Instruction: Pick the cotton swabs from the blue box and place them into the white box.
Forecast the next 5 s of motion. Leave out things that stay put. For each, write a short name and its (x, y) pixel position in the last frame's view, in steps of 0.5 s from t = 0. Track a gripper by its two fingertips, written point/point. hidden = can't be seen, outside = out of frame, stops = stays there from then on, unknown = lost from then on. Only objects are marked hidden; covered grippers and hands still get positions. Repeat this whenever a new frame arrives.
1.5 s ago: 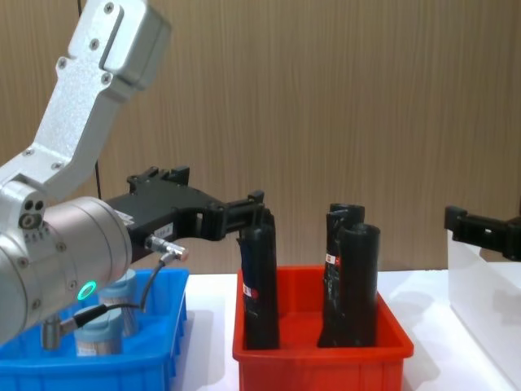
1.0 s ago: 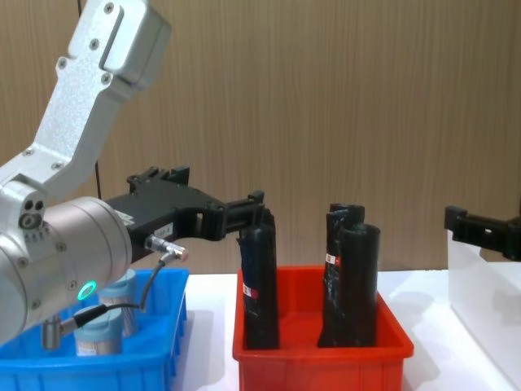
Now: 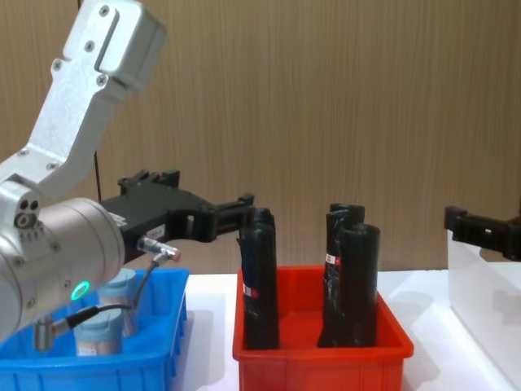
cotton swab jar with light blue lid: (99, 339) (99, 339) (99, 339) (99, 339) (99, 339) (99, 339) (101, 332) (103, 322) (131, 258) (186, 206) (249, 175)
left gripper: (175, 178)/(248, 203) (133, 212)/(206, 233) (90, 246)/(163, 263) (57, 277)/(129, 290) (63, 294)/(130, 305) (76, 305)/(136, 314) (86, 303)/(136, 309) (94, 292)/(132, 296) (121, 228)/(159, 232) (175, 173)/(212, 176) (241, 137)/(274, 139)

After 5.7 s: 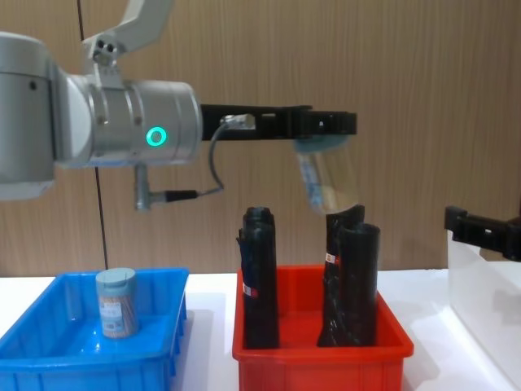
cotton swab jar with light blue lid: (326, 165) (348, 160) (356, 159) (358, 159) (358, 159) (358, 159) (358, 159) (357, 155) (356, 151) (361, 152) (390, 175)
left gripper: (319, 124)/(353, 123) (342, 121)/(377, 120) (350, 119)/(384, 118) (352, 119)/(387, 118) (352, 119)/(387, 118) (353, 119)/(388, 118) (353, 119)/(388, 118) (347, 118)/(390, 118) (342, 117)/(393, 118) (338, 116)/(396, 117) (338, 116)/(396, 117)
right gripper: (449, 218)/(519, 202) (449, 218)/(519, 202) (422, 222)/(495, 202) (396, 213)/(462, 190) (370, 203)/(433, 181) (347, 197)/(408, 176) (329, 196)/(392, 175) (328, 188)/(381, 171) (327, 179)/(370, 166) (333, 177)/(368, 167) (365, 199)/(401, 189)

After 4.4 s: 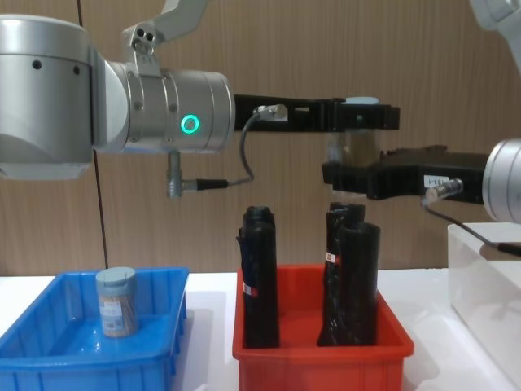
cotton swab jar with light blue lid: (355, 147) (385, 170) (414, 193) (476, 198) (519, 199) hidden hidden hidden hidden hidden hidden
left gripper: (338, 116)/(396, 117) (338, 116)/(396, 117) (338, 116)/(396, 117) (338, 116)/(396, 117) (338, 116)/(396, 117) (338, 116)/(396, 117) (335, 118)/(394, 120) (308, 135)/(369, 143) (258, 160)/(323, 177) (222, 170)/(291, 194) (203, 172)/(275, 197)
right gripper: (326, 173)/(361, 163) (358, 195)/(394, 185) (390, 217)/(427, 207) (456, 220)/(484, 210) (500, 218)/(519, 209) outside outside (511, 218)/(519, 205) (485, 221)/(519, 207) (464, 221)/(519, 205) (457, 219)/(519, 204)

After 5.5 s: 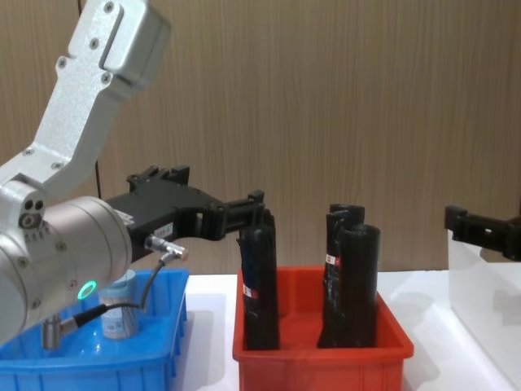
right gripper: (449, 218)/(519, 202) (449, 218)/(519, 202) (449, 218)/(519, 202) (425, 219)/(495, 203) (395, 229)/(458, 213) (376, 236)/(436, 222) (361, 241)/(419, 230) (350, 245)/(406, 236) (347, 246)/(399, 238) (342, 247)/(390, 241) (336, 246)/(370, 240)

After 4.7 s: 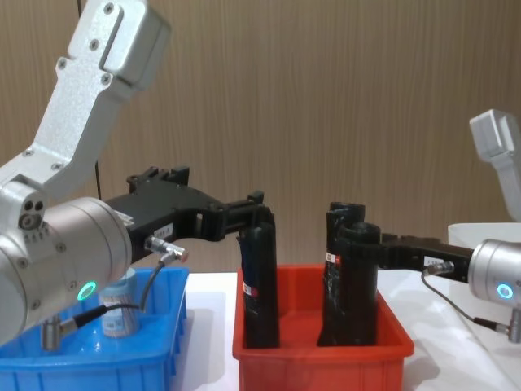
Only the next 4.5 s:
black roll of garbage bags: (357, 292) (357, 291) (359, 250) (379, 195) (435, 141) (484, 149) (504, 211) (517, 262) (511, 266) (511, 266)
right gripper: (338, 247)/(385, 241) (335, 245)/(361, 239) (343, 200)/(368, 194) (367, 143)/(393, 137) (422, 86)/(451, 82) (462, 69)/(492, 67) outside outside outside outside

